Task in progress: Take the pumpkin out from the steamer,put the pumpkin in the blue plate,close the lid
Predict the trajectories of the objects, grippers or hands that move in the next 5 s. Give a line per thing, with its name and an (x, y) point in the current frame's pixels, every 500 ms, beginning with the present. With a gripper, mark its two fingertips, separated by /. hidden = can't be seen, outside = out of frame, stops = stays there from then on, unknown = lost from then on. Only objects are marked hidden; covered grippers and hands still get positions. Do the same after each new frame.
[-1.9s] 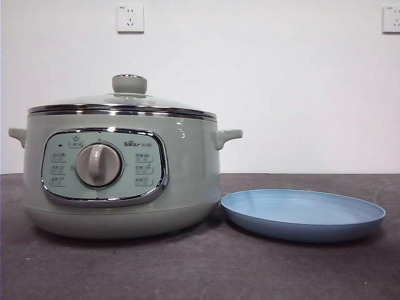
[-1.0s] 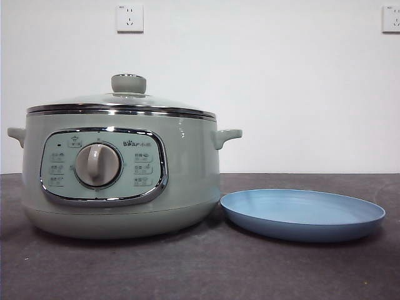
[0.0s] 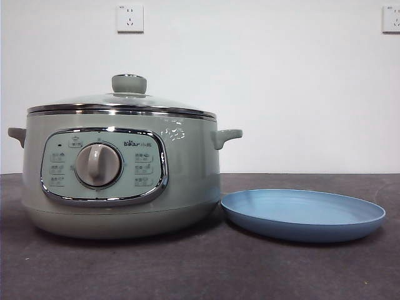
glass steamer lid: (122, 101) (122, 101) (122, 101) (122, 101) (122, 101) (122, 101) (119, 88) (116, 73) hidden hidden hidden
left gripper: outside outside (34, 6)/(62, 0) (78, 42)/(112, 22) (111, 71)/(147, 59) (114, 85)/(147, 80) (109, 74)/(142, 74) (104, 54)/(138, 56) outside outside outside
right gripper: outside outside outside outside outside outside outside outside (224, 13)/(263, 41) (123, 66)/(175, 89) (99, 131)/(156, 136)

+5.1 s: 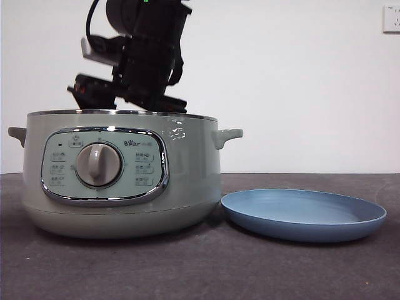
glass steamer lid: hidden hidden hidden hidden hidden hidden hidden (96, 33) (114, 71) (123, 94) (120, 100)
orange pumpkin: hidden (145, 113) (283, 55) (319, 135) (301, 176) (307, 193) (310, 199) stops
left gripper: outside outside outside outside outside outside outside outside (111, 67)/(143, 66) (113, 83)/(145, 81) (112, 91)/(144, 90)
right gripper: (100, 147)/(156, 150) (115, 124)/(167, 111) (254, 64)/(308, 57) (286, 144)/(349, 136) (269, 183)/(327, 175) (268, 197)/(332, 192) (269, 153)/(331, 156) (274, 77)/(334, 92) (284, 38)/(343, 59) (286, 26)/(346, 48) (287, 26)/(346, 48)

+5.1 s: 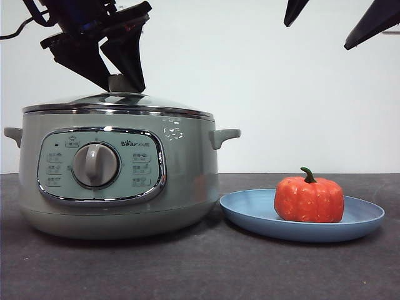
left gripper: (111, 91)/(143, 91) (97, 79)/(139, 73) outside outside outside outside outside outside outside outside outside
right gripper: (287, 26)/(346, 48) (289, 17)/(349, 41) outside (356, 0)/(375, 10) (357, 0)/(375, 10) (366, 0)/(377, 15) (381, 0)/(382, 26) (385, 0)/(383, 29) stops

